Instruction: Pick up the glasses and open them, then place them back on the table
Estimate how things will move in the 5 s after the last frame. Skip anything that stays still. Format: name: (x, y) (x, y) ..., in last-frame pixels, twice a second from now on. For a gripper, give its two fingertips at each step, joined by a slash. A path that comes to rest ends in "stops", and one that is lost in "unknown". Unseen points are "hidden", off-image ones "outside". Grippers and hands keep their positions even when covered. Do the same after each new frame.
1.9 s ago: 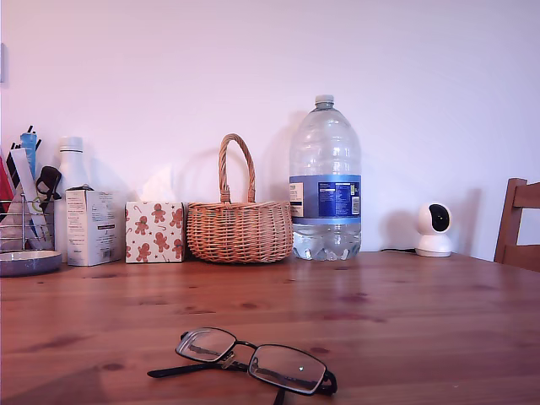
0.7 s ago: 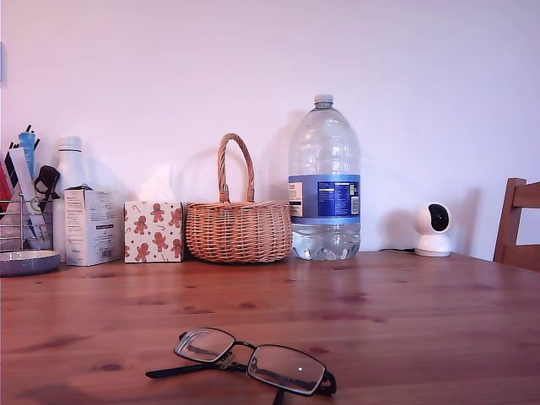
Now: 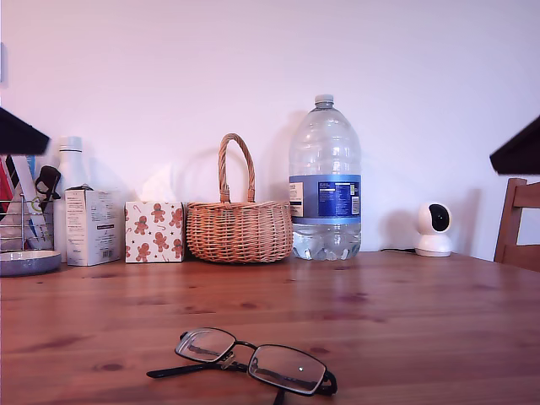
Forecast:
robot's left gripper: (40, 145)/(40, 145) (111, 101)/(111, 101) (193, 159)/(191, 162) (237, 208)/(226, 220) (241, 296)/(224, 317) (240, 326)/(225, 348) (256, 317)/(243, 338) (255, 313)/(242, 334) (257, 336)/(245, 357) (261, 338)/(248, 360) (258, 353)/(252, 364)
robot's right gripper: (498, 167)/(499, 167) (492, 191)/(493, 192) (464, 194)/(465, 194) (463, 230)/(463, 231) stops

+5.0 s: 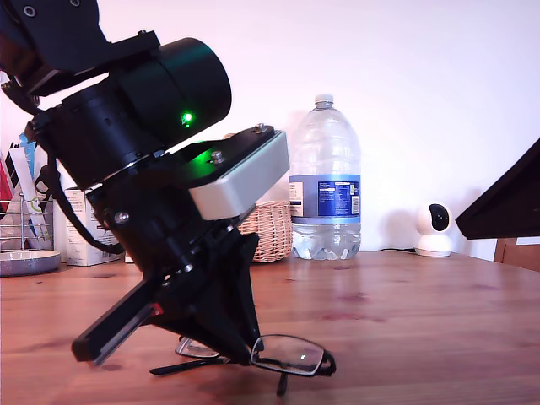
black-framed glasses: (250, 357) (251, 356) (253, 354) (255, 335) (256, 297) (260, 265) (259, 237) (240, 224) (239, 236) (242, 256) (245, 258)
robot's left gripper: (258, 353)/(252, 364) (262, 344)/(261, 347) (261, 344)/(261, 345) (258, 338)/(258, 339) (256, 295)/(256, 296) (274, 252)/(274, 252) (259, 212)/(259, 211) (241, 175)/(241, 174) (246, 228)/(246, 227) (253, 256)/(253, 255) (254, 252)/(254, 251)
robot's right gripper: (463, 233)/(463, 233) (463, 233)/(463, 233) (464, 233)/(464, 234) (465, 234)/(465, 234) (466, 233)/(466, 234) (429, 203)/(430, 204) (418, 180)/(418, 181) (404, 207)/(404, 208) (372, 210)/(377, 210) (331, 197)/(328, 185) (287, 228)/(281, 206)

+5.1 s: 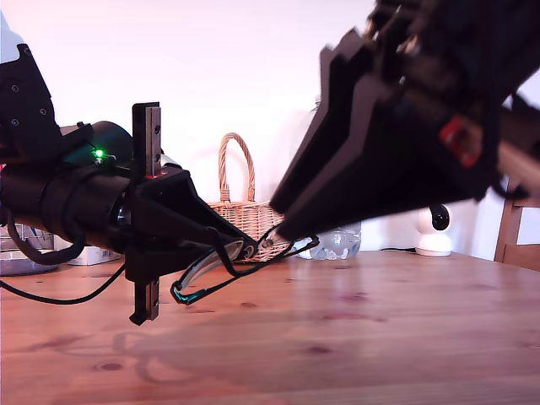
black-framed glasses: (246, 257) (249, 259) (253, 261) (256, 261) (256, 255) (255, 248) (255, 242) (253, 237) (246, 236) (242, 240) (238, 246)
robot's left gripper: (254, 252)/(255, 251) (267, 263)/(268, 262) (269, 256)/(269, 255) (267, 248)/(267, 247) (266, 238)/(266, 237) (264, 229)/(264, 228) (263, 218)/(263, 217) (254, 218)/(254, 217) (241, 219)/(241, 218) (226, 219)/(226, 218) (216, 218)/(216, 217)
robot's right gripper: (278, 232)/(272, 210) (221, 228)/(217, 202) (208, 259)/(200, 231) (204, 258)/(198, 238) (204, 255)/(200, 243) (205, 253)/(204, 251) (238, 285)/(237, 283) (288, 316)/(286, 313) (323, 326)/(321, 323) (351, 318)/(349, 316) (377, 306)/(375, 303)

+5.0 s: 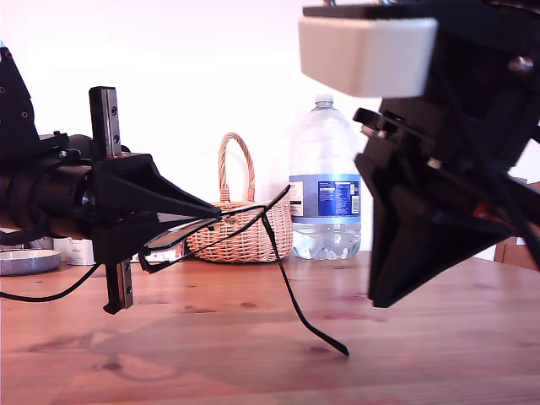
black-framed glasses: (238, 246) (236, 231) (236, 219) (250, 219) (264, 219) (262, 225) (262, 229) (261, 234) (259, 235) (260, 232) (268, 223)
robot's left gripper: (216, 218)/(216, 217) (205, 201)/(205, 200) (204, 189)/(204, 188) (208, 202)/(208, 201) (232, 199)/(231, 198) (233, 204)/(232, 203) (233, 206)/(233, 205) (235, 212)/(234, 211) (235, 212)/(235, 211) (234, 206)/(234, 205) (237, 190)/(236, 189)
robot's right gripper: (377, 306)/(375, 303) (323, 274)/(324, 258) (297, 159)/(299, 148) (294, 131)/(314, 141) (275, 122)/(294, 144) (292, 149)/(311, 169) (302, 152)/(320, 171) (301, 151)/(320, 171) (300, 173)/(319, 192) (304, 177)/(306, 178) (317, 189)/(318, 190)

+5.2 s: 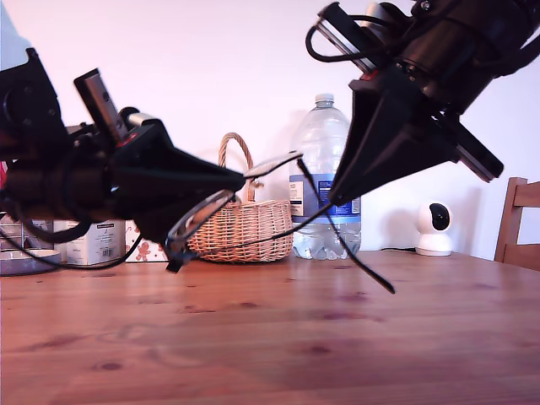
black-framed glasses: (271, 219) (287, 202) (291, 204) (283, 226) (281, 227) (274, 224) (267, 220) (260, 216) (256, 223) (256, 236) (238, 245)
robot's left gripper: (240, 183)/(240, 182) (248, 168)/(248, 167) (254, 155)/(253, 154) (254, 155)/(253, 154) (255, 161)/(255, 161) (260, 164)/(260, 164) (262, 143)/(262, 142) (256, 167)/(256, 166) (268, 171)/(268, 171) (268, 190)/(268, 190) (270, 209)/(271, 209)
robot's right gripper: (329, 199)/(330, 200) (350, 217)/(351, 218) (363, 226)/(367, 228) (356, 224)/(385, 240) (366, 230)/(368, 231) (380, 240)/(381, 241) (388, 243)/(389, 244) (431, 157)/(432, 157) (493, 87)/(494, 87) outside outside

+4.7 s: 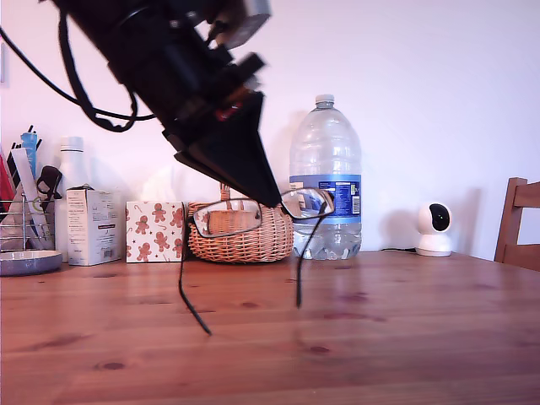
black-framed glasses: (256, 240) (226, 248) (227, 274) (247, 304) (263, 322) (281, 336) (285, 339) stops
robot's left gripper: (276, 201)/(276, 201) (256, 208)/(256, 209) (269, 261)/(270, 261) (303, 280)/(304, 280) (326, 326)/(327, 326) (333, 318)/(361, 317) (319, 198)/(332, 196) (247, 171)/(247, 171) (159, 126)/(160, 126) (5, 80)/(5, 80) outside

